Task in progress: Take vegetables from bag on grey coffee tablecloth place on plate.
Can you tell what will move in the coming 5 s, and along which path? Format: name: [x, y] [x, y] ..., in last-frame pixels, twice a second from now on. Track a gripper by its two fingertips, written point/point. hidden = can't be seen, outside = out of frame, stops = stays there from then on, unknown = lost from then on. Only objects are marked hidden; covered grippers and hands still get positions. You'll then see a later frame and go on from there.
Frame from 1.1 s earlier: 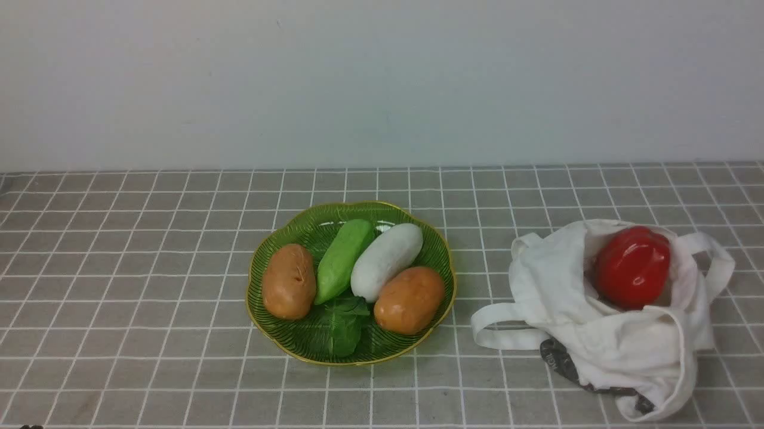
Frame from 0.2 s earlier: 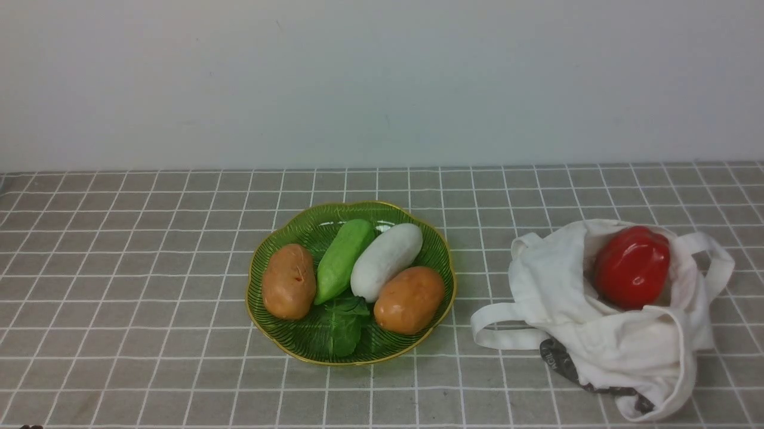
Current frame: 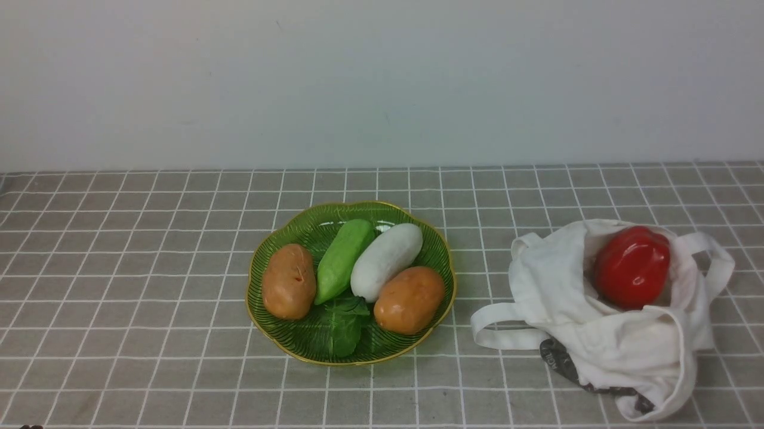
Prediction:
red bell pepper: [632, 268] [632, 268] [632, 268] [632, 268] [632, 268] [631, 268] [629, 269] [645, 240] [667, 201] [572, 225] [434, 272]
robot's right gripper: outside outside outside [731, 234]/[731, 234] [673, 229]/[702, 232] [626, 249]/[688, 262] [601, 240]/[662, 247] [598, 254]/[654, 260] [635, 219]/[687, 218] [466, 187]/[511, 181] [323, 266]/[365, 253]

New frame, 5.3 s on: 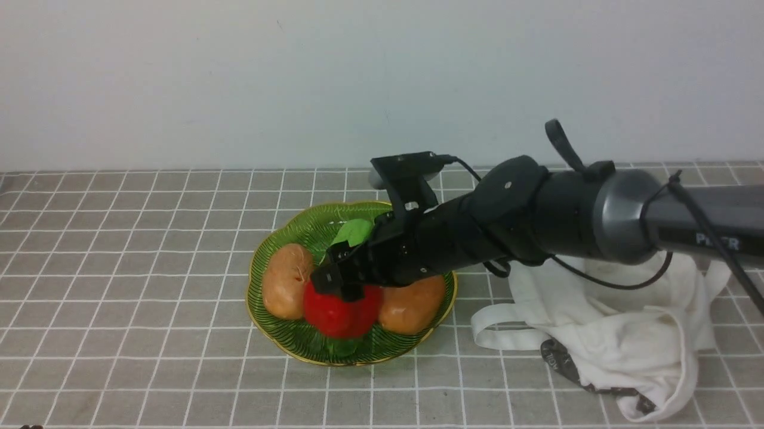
red bell pepper: [343, 303] [316, 312] stops
robot's right gripper: [318, 282]/[362, 268] [323, 229]/[370, 203] outside outside outside outside outside outside stops

